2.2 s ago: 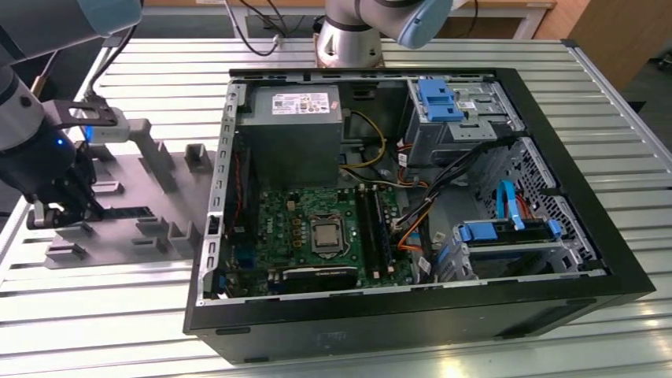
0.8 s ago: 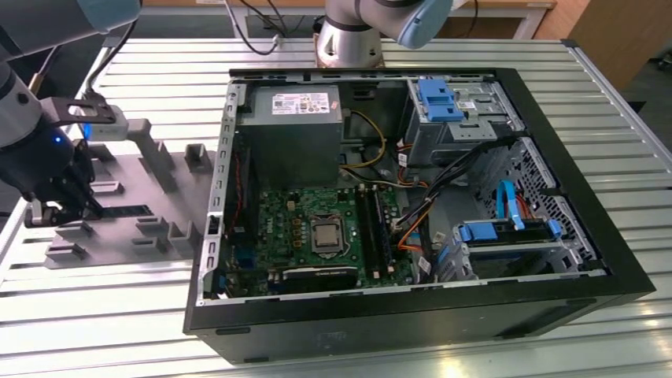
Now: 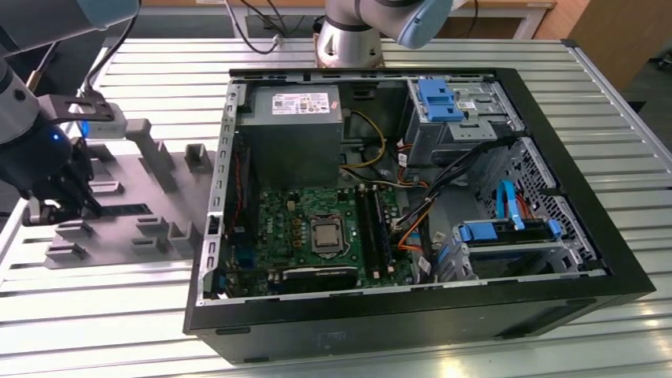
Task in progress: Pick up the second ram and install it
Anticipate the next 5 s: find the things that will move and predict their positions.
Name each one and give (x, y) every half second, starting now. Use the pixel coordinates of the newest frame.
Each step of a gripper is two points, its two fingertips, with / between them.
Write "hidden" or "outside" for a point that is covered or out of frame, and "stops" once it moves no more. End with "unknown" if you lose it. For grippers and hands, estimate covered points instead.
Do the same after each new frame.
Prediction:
RAM stick: (98, 211) (96, 210) (95, 208) (93, 207) (92, 205) (91, 204) (90, 202) (90, 201) (89, 200) stops
gripper: (99, 219)/(98, 221) (98, 218)/(97, 220) (96, 216)/(95, 219) (95, 215)/(94, 217) (94, 214)/(93, 216) (92, 212)/(92, 215) (91, 211)/(90, 214) (90, 210)/(89, 213) (89, 209)/(88, 211) stops

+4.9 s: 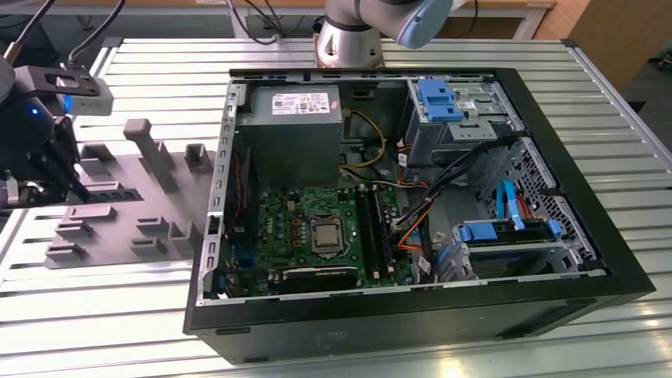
RAM stick: (86, 197) (85, 195) (84, 194) (83, 192) (81, 190) (80, 188) (79, 186) (77, 184) (76, 182) stops
gripper: (87, 206)/(86, 209) (85, 204)/(85, 207) (84, 202)/(83, 205) (83, 201)/(82, 203) (82, 199)/(81, 202) (80, 197)/(80, 200) (79, 196)/(78, 198) (78, 194)/(77, 197) (76, 192)/(75, 195) stops

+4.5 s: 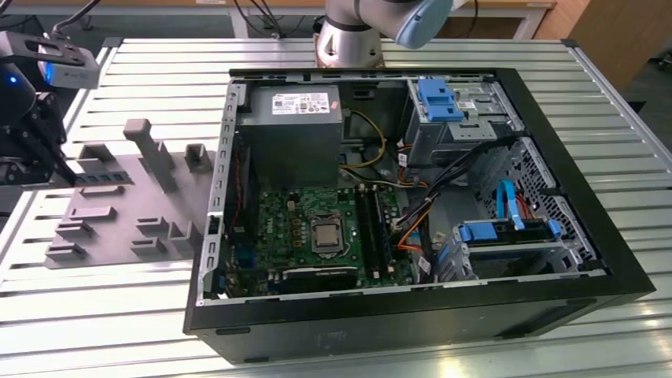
RAM stick: (75, 181) (73, 179) (72, 177) (71, 174) (70, 172) (68, 171) (66, 169) (65, 167) (62, 164) (59, 161) (56, 158)
gripper: (75, 190)/(74, 193) (73, 188)/(72, 191) (72, 187)/(71, 190) (70, 185)/(69, 188) (69, 184)/(68, 187) (67, 182)/(66, 185) (66, 180)/(64, 183) (64, 178)/(63, 181) (62, 176)/(61, 179) (60, 173)/(58, 176) (56, 170)/(55, 173)

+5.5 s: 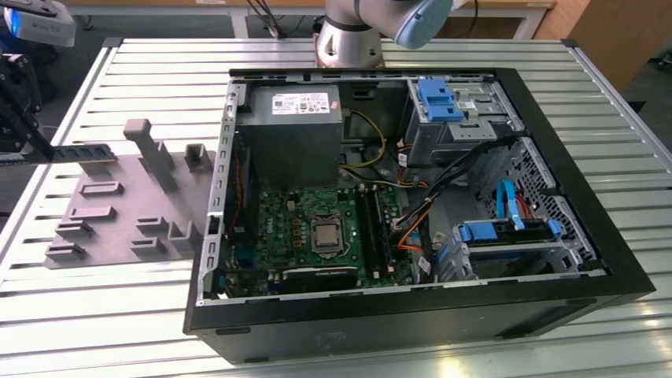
RAM stick: (52, 154) (50, 151) (47, 147) (43, 143) (40, 138) (36, 133) (33, 128) (29, 124) (26, 120) stops
gripper: (54, 167)/(53, 170) (51, 164)/(50, 167) (48, 160)/(47, 163) (45, 156)/(43, 159) (41, 152)/(40, 155) (38, 148)/(37, 151) (35, 144)/(33, 147) (31, 140)/(29, 143) (27, 135)/(25, 138) stops

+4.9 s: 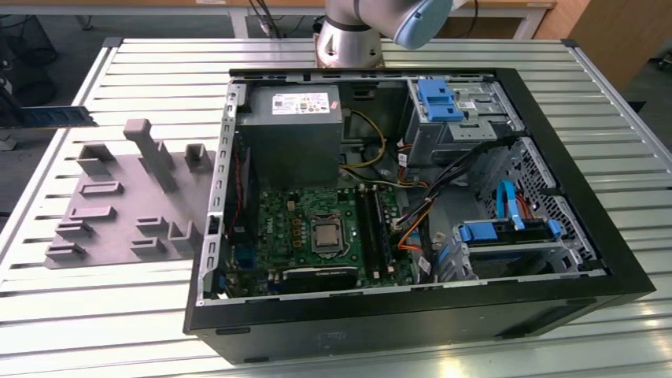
RAM stick: (26, 119) (28, 119) (29, 119) (30, 119) (32, 118) (34, 118) (36, 118) (37, 118) (39, 118) (42, 118) (45, 118)
gripper: (27, 134)/(26, 137) (28, 134)/(27, 137) (30, 134)/(28, 137) (31, 134)/(30, 137) (33, 134)/(32, 137) (35, 134)/(33, 137) (36, 134)/(35, 137) (38, 134)/(37, 137) (40, 134)/(39, 137) stops

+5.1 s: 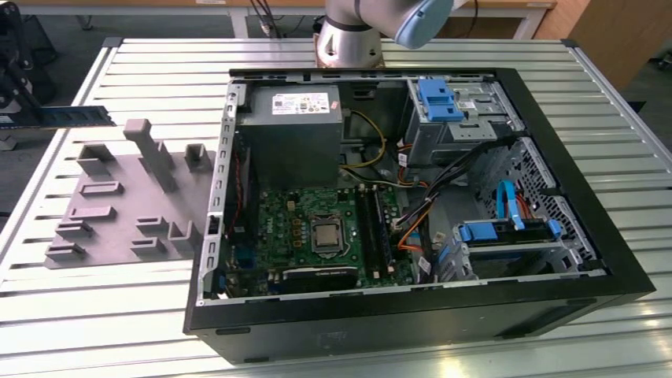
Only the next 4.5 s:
RAM stick: (45, 118) (48, 118) (51, 118) (53, 118) (56, 118) (59, 118) (62, 118) (64, 118) stops
gripper: (45, 134)/(44, 137) (48, 134)/(46, 137) (51, 134)/(50, 137) (55, 133)/(53, 136) (58, 133)/(56, 136) (61, 133)/(59, 136) (63, 133)/(61, 136) (65, 133)/(64, 136) stops

